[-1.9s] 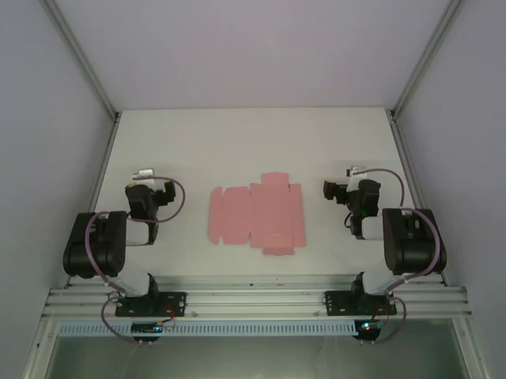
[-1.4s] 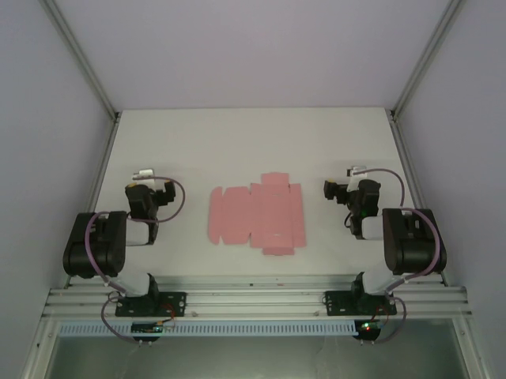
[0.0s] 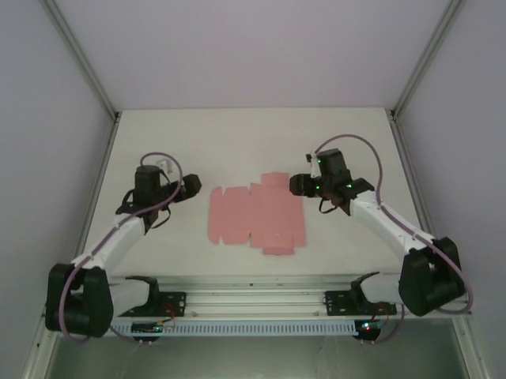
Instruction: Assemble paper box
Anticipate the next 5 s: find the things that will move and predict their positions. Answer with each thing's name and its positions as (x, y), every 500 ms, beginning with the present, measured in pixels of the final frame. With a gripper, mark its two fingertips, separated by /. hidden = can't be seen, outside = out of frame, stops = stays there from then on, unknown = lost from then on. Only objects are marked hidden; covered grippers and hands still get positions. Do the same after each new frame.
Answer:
pink paper box: (257, 214) (257, 213) (256, 210) (257, 204) (257, 183) (259, 170) (258, 169) (258, 167) (261, 189) (261, 222) (263, 226)
robot's left gripper: (173, 185)/(195, 177) (202, 207)/(221, 199) (215, 205)/(229, 198) (224, 198)/(224, 198) (223, 175)/(224, 175) (214, 176)/(214, 176) (213, 177)/(213, 178) (212, 174)/(212, 174) (173, 190)/(198, 185) (176, 199)/(201, 193) (182, 194)/(207, 187)
robot's right gripper: (293, 181)/(307, 181) (291, 207)/(298, 209) (291, 204)/(296, 206) (292, 204)/(298, 206) (302, 181)/(321, 181) (304, 183)/(315, 175) (306, 174)/(308, 170) (306, 173)/(306, 173) (296, 196)/(296, 195) (292, 198)/(292, 198) (274, 190)/(274, 190)

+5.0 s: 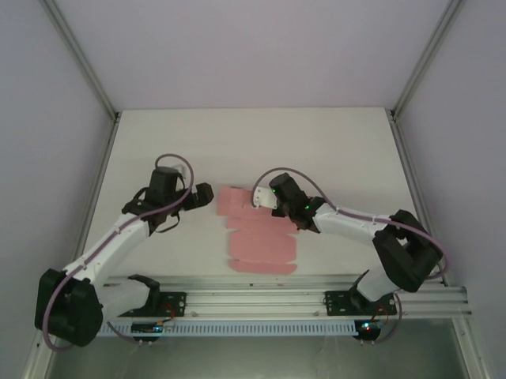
pink paper box: (263, 226) (262, 227) (259, 224) (257, 224) (256, 221) (253, 212) (252, 212) (254, 212) (256, 212) (260, 214) (263, 216)
robot's left gripper: (182, 194)/(207, 188) (204, 177)/(228, 175) (215, 188)/(238, 190) (223, 182)/(247, 185) (213, 184)/(238, 185) (180, 205)/(201, 195) (200, 204)/(218, 198) (212, 198)/(230, 196) (218, 198)/(240, 199) (199, 193)/(222, 194) (176, 201)/(201, 198)

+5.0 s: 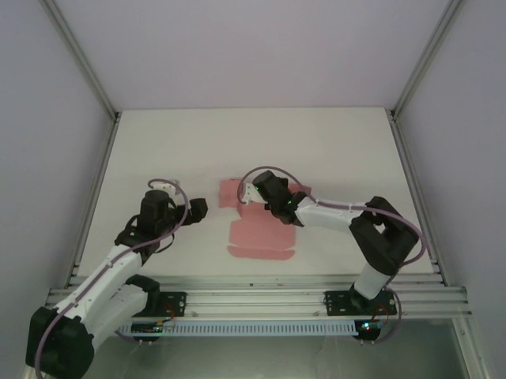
pink paper box: (263, 216) (262, 216) (262, 215) (263, 216) (264, 217) (265, 219) (266, 221) (266, 224) (262, 226) (258, 227) (257, 225)
robot's left gripper: (176, 201)/(201, 198) (170, 201)/(194, 192) (197, 183)/(219, 180) (219, 188)/(238, 189) (210, 193)/(230, 194) (225, 198)/(238, 201) (230, 198)/(244, 203) (236, 201)/(249, 208) (242, 200)/(249, 204) (242, 194)/(242, 195) (242, 194)/(243, 194)
robot's right gripper: (272, 182)/(272, 182) (268, 179)/(268, 178) (267, 181)/(267, 181) (269, 183)/(269, 183) (272, 183)/(273, 183) (272, 184)/(272, 184) (274, 186)/(274, 186) (274, 193)/(274, 192) (272, 194)/(272, 194) (269, 198)/(269, 198) (268, 197)/(269, 196)

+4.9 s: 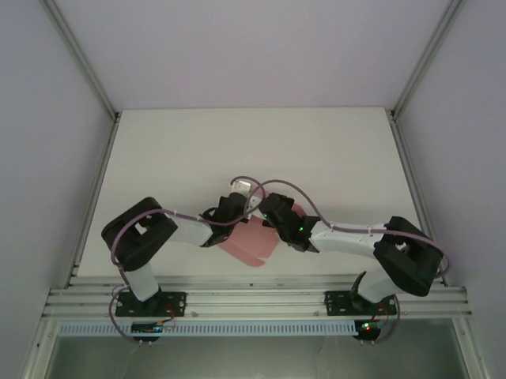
pink paper box: (257, 225) (255, 226) (255, 227) (255, 227) (257, 217) (256, 215) (256, 211) (256, 209) (255, 208) (252, 208) (249, 212)
robot's left gripper: (242, 193)/(242, 193) (242, 196)/(243, 196) (244, 197)/(246, 198) (242, 199)/(246, 201) (241, 190)/(242, 190) (236, 190)/(237, 191) (236, 189)/(236, 189) (229, 186)/(230, 186) (231, 187)/(232, 187) (230, 188)/(230, 188) (224, 192)/(225, 192)
robot's right gripper: (269, 197)/(269, 197) (266, 198)/(281, 179) (263, 181)/(279, 169) (259, 193)/(273, 181) (276, 175)/(303, 163) (291, 185)/(318, 176) (280, 179)/(305, 173) (296, 193)/(323, 189) (286, 191)/(311, 187) (271, 190)/(296, 183) (306, 181)/(333, 177)

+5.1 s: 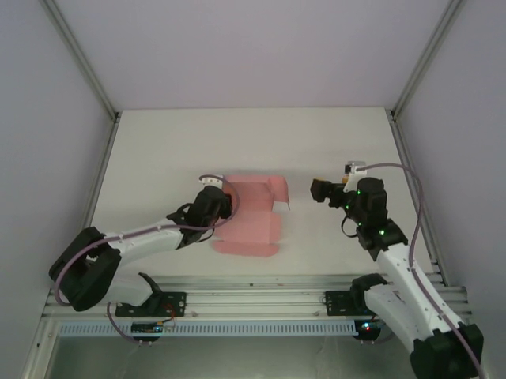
pink paper box: (249, 214) (250, 217) (246, 218) (247, 217) (249, 214) (254, 211) (261, 208) (259, 207) (244, 197) (224, 212) (230, 206)
robot's left gripper: (226, 192)/(227, 192) (231, 192)/(231, 192) (228, 194)/(229, 194) (227, 192)/(228, 192) (230, 191)/(231, 191) (232, 191)/(233, 191) (232, 183)/(232, 183) (230, 189)/(230, 188) (218, 176)/(219, 176) (230, 181)/(230, 182) (247, 184)/(247, 185)
robot's right gripper: (315, 178)/(341, 179) (284, 192)/(303, 187) (269, 198)/(288, 190) (277, 201)/(293, 193) (268, 197)/(281, 188) (273, 185)/(279, 183) (283, 171)/(285, 171) (275, 178)/(289, 177) (264, 179)/(287, 169) (312, 193)/(339, 197) (316, 202)/(342, 207)

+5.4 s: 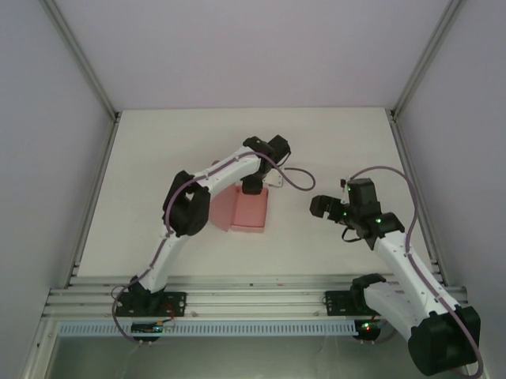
pink paper box: (236, 201) (236, 201) (236, 201) (233, 194) (255, 178) (253, 182) (253, 182) (253, 185) (254, 185) (253, 180) (252, 177)
robot's left gripper: (251, 170)/(250, 186) (207, 138)/(232, 155) (162, 193)/(190, 180) (160, 195)/(187, 181) (158, 189)/(185, 175) (182, 183)/(209, 178) (210, 152)/(231, 157) (224, 158)/(232, 162) (229, 164)/(230, 164) (231, 166)/(231, 166) (229, 153)/(229, 153)
robot's right gripper: (315, 202)/(341, 208) (288, 196)/(312, 190) (248, 192)/(260, 174) (252, 189)/(253, 187) (278, 193)/(278, 193) (268, 196)/(284, 194) (270, 163)/(290, 153) (272, 166)/(281, 159) (275, 167)/(281, 163) (280, 166)/(280, 166) (276, 153)/(277, 153)

